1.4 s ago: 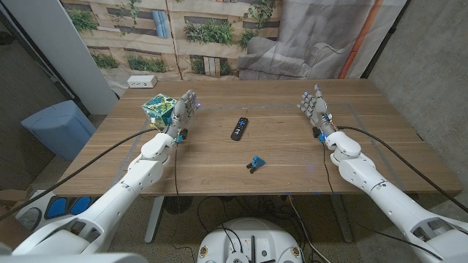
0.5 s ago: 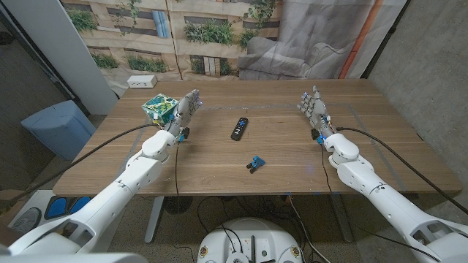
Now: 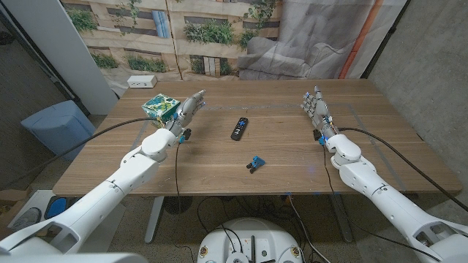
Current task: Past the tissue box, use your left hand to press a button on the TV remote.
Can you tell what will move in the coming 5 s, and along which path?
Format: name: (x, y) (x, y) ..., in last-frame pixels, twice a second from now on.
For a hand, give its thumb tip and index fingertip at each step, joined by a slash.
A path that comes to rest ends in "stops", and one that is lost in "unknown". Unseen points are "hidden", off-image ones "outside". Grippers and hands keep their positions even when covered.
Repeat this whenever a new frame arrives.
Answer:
left robot hand: (205, 91)/(202, 91) (213, 93)/(209, 91) (221, 95)/(217, 91) (229, 99)/(224, 94) (237, 103)/(230, 96) (241, 106)/(235, 100) (244, 109)/(240, 103) (246, 111)/(246, 105) (247, 114)/(247, 111) (247, 117)/(245, 116) (248, 120)/(243, 120)
right robot hand: (316, 86)/(306, 93) (316, 87)/(307, 93) (317, 88)/(307, 94) (317, 89)/(307, 95) (317, 90)/(307, 97) (317, 92)/(307, 99) (316, 94)/(307, 101) (316, 96)/(306, 103) stops

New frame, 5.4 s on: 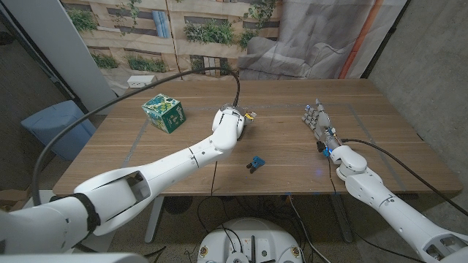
left robot hand: (248, 121)/(243, 123) (250, 121)/(242, 124) (252, 123)/(242, 125) (253, 123)/(242, 125) (253, 123)/(242, 125) (253, 123)/(241, 126) (252, 123)/(241, 126) (252, 121)/(241, 123) (251, 118)/(243, 114) (250, 111)/(242, 106) (246, 101)/(238, 99)

